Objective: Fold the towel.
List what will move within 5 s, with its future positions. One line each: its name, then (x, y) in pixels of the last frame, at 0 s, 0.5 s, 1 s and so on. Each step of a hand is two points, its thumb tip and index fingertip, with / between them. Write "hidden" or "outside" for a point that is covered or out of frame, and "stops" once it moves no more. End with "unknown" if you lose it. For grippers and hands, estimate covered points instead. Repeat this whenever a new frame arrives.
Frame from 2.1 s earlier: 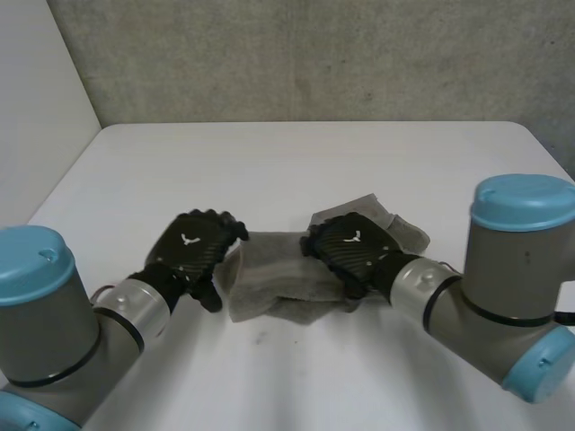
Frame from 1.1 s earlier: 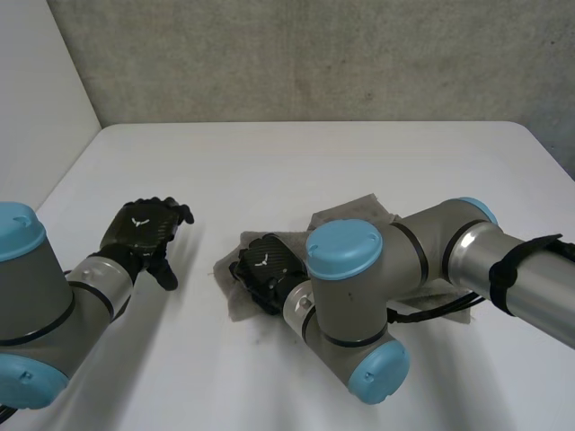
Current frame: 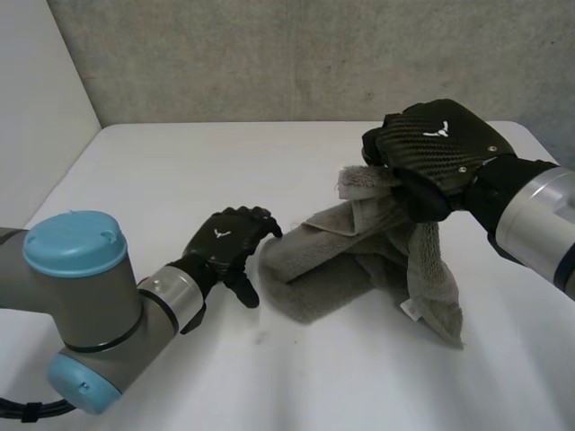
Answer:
gray towel: (370, 253) (384, 252) (344, 189) (305, 126) (265, 63) (274, 234) (274, 268) stops
left robot hand: (252, 303)/(279, 234) (290, 281)/(305, 240) (240, 195)/(255, 163) (190, 109)/(204, 86) (139, 22)/(153, 9) (221, 297)/(236, 266) (243, 353)/(271, 288) (175, 302)/(205, 234) (160, 349)/(194, 280) (152, 350)/(180, 301) (145, 339)/(165, 315)
right robot hand: (402, 185)/(371, 161) (432, 189)/(401, 165) (426, 129)/(400, 111) (420, 70)/(399, 56) (413, 11)/(398, 2) (399, 205)/(380, 183) (440, 230)/(420, 207) (443, 237)/(425, 215) stops

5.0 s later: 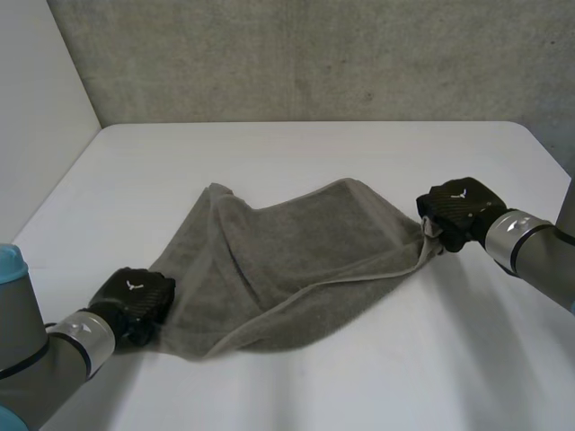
gray towel: (272, 271) (302, 221) (319, 216) (311, 229) (294, 230) (293, 232) (294, 234) (295, 235) (294, 228) stops
left robot hand: (145, 339)/(165, 315) (76, 229)/(97, 206) (89, 146)/(108, 132) (128, 173)/(145, 162) (137, 248)/(151, 232) (138, 263)/(151, 246) (137, 264)/(150, 246) (136, 265)/(150, 247) (131, 265)/(145, 247) (110, 274)/(126, 254) (92, 265)/(112, 243)
right robot hand: (442, 241)/(424, 218) (521, 136)/(505, 109) (516, 102)/(501, 78) (467, 162)/(450, 140) (443, 237)/(425, 211) (439, 269)/(417, 238) (440, 290)/(413, 254) (437, 299)/(409, 257) (444, 268)/(422, 230) (484, 240)/(465, 214) (507, 232)/(482, 206)

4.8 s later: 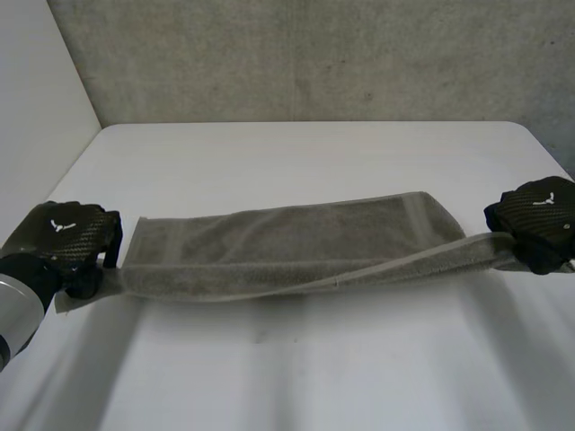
gray towel: (302, 249) (288, 196) (274, 143) (285, 204) (316, 263) (326, 264) (330, 253) (334, 242) (334, 239) (334, 237) (394, 244)
left robot hand: (88, 291)/(109, 268) (99, 226)/(116, 206) (109, 161)/(124, 144) (121, 247)/(134, 232) (116, 318)/(137, 298) (129, 293)/(152, 261) (148, 247)/(170, 200) (167, 201)/(188, 140) (172, 224)/(194, 153) (172, 263)/(198, 186) (170, 266)/(196, 189)
right robot hand: (519, 252)/(493, 226) (489, 202)/(465, 176) (458, 151)/(438, 125) (458, 219)/(434, 190) (532, 285)/(495, 258) (534, 266)/(499, 230) (514, 226)/(484, 180) (494, 187)/(470, 130) (495, 215)/(473, 171) (500, 260)/(481, 233) (547, 191)/(526, 160)

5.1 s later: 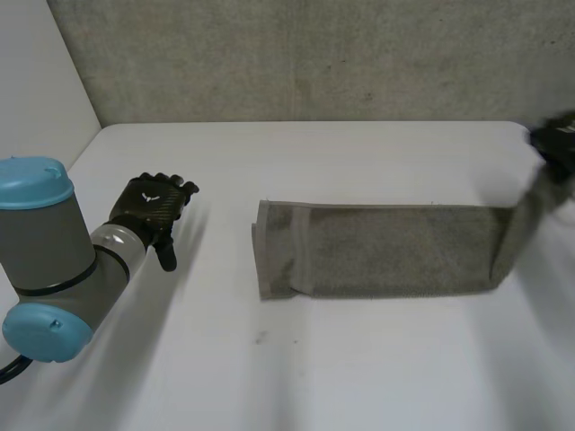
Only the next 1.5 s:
gray towel: (406, 246) (336, 253) (333, 252) (327, 252)
left robot hand: (170, 267)/(195, 189) (171, 270)/(196, 193) (183, 271)/(209, 192) (186, 264)/(212, 184)
right robot hand: (556, 174)/(534, 143) (275, 291)/(241, 261) (382, 285)/(352, 247) (375, 254)/(350, 221)

